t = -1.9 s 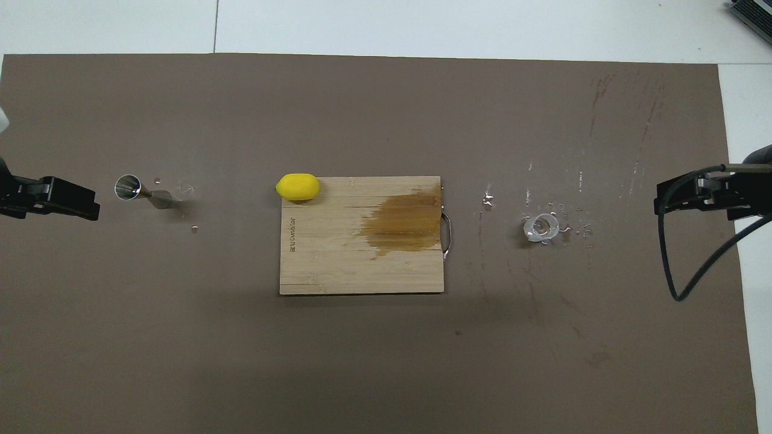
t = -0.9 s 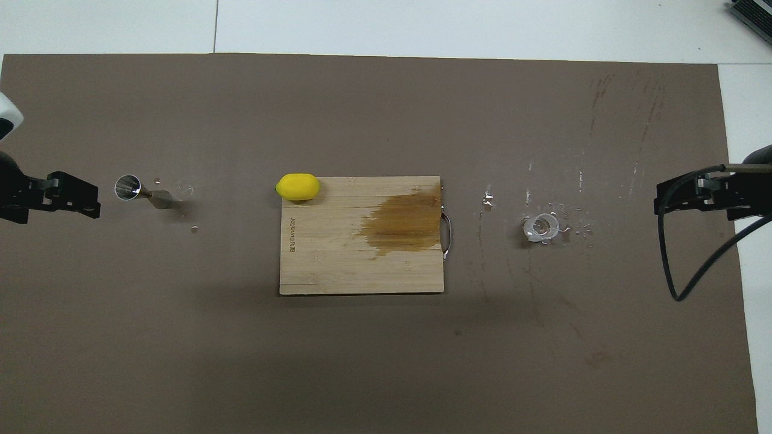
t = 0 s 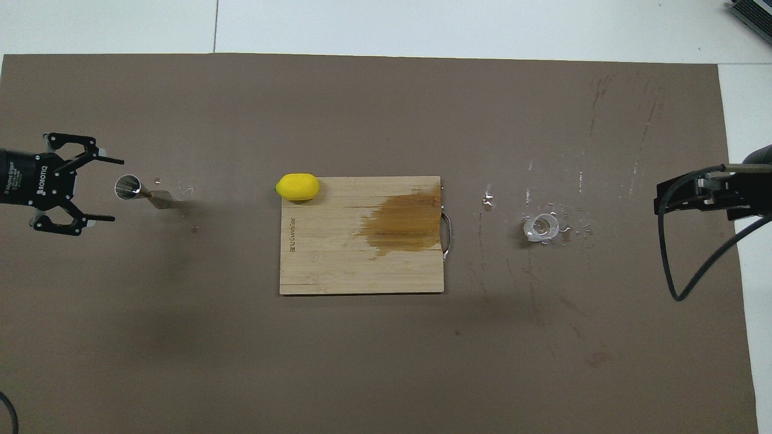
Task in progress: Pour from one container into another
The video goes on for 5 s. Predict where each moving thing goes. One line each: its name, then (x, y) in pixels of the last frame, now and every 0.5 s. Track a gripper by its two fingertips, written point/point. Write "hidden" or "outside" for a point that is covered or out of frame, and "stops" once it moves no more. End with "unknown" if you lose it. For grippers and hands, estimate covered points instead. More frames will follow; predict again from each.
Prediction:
metal jigger: (141, 192) (141, 192) (141, 192) (141, 192) (141, 192) (142, 192) (153, 186) (216, 169) (323, 171) (384, 201) (399, 212)
robot's left gripper: (118, 163)/(110, 215) (95, 160)/(114, 201) (112, 177)/(131, 212) (113, 175)/(133, 207) (118, 175)/(137, 203) (127, 179)/(139, 196) (130, 176)/(142, 193) (198, 148)/(208, 170) (318, 155)/(329, 176) (384, 190)/(397, 211) (393, 200)/(408, 220)

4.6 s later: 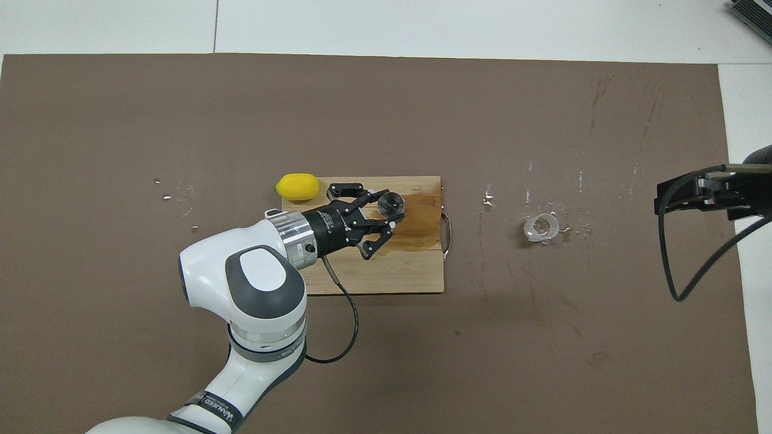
metal jigger: (391, 205) (400, 213) stops
small clear glass: (540, 228) (540, 228) (540, 228) (540, 228) (540, 228) (540, 228) (540, 228) (540, 228) (540, 229) (542, 227) (523, 214)
robot's left gripper: (387, 192)/(400, 213) (394, 201)/(409, 221) (402, 206)/(417, 226) (401, 206)/(416, 226) (391, 197)/(418, 235) (370, 159)/(395, 205) (264, 112)/(277, 166) (186, 59)/(192, 115) (203, 109)/(184, 158) (192, 173)/(141, 190) (138, 217)/(76, 214)
robot's right gripper: (726, 212)/(657, 207) (736, 217)/(667, 203) (683, 234)/(647, 180) (625, 242)/(610, 192) (598, 244)/(590, 200) (575, 248)/(567, 207) (564, 248)/(556, 208) (548, 254)/(539, 214) (542, 248)/(535, 217) (541, 239)/(538, 217) (529, 225)/(526, 203)

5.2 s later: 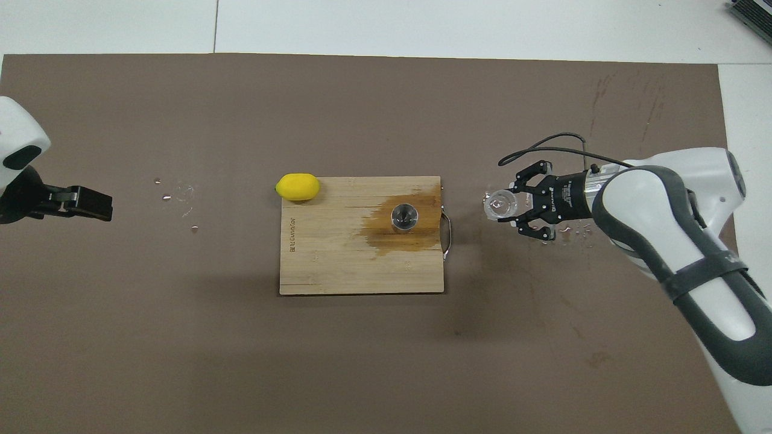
small clear glass: (501, 205) (451, 193) (437, 197) (422, 208) (420, 211) (419, 209) hidden hidden (416, 207) (415, 205) (430, 198)
robot's right gripper: (497, 218)/(495, 195) (454, 208)/(454, 183) (445, 211)/(443, 186) (435, 217)/(430, 193) (439, 215)/(430, 192) (442, 206)/(431, 183) (442, 205)/(429, 183) (440, 205)/(426, 183) (436, 209)/(425, 185) (433, 212)/(424, 187) (438, 209)/(432, 184)

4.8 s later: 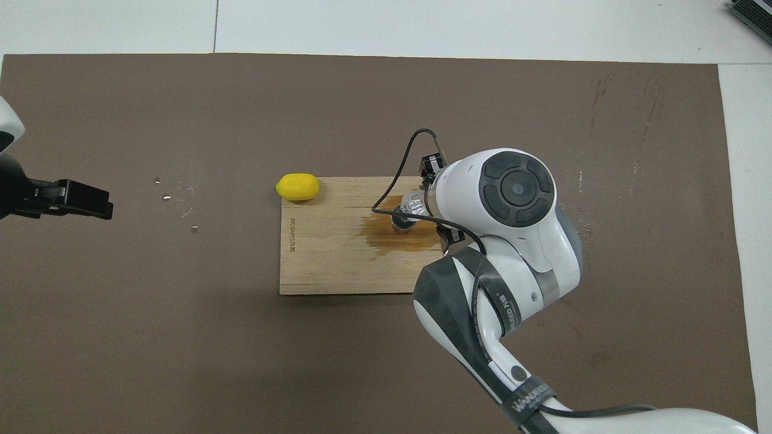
small clear glass: (416, 204) (456, 192) (492, 204) (518, 216) (515, 225) stops
robot's right gripper: (433, 212)/(426, 187) (469, 204)/(466, 180) (510, 217)/(508, 194) (516, 227)/(514, 205) (513, 238)/(511, 216) (525, 242)/(522, 200) (556, 244)/(544, 202) (591, 240)/(554, 215) (643, 220)/(591, 207) (728, 204)/(661, 196) (734, 214)/(665, 209)

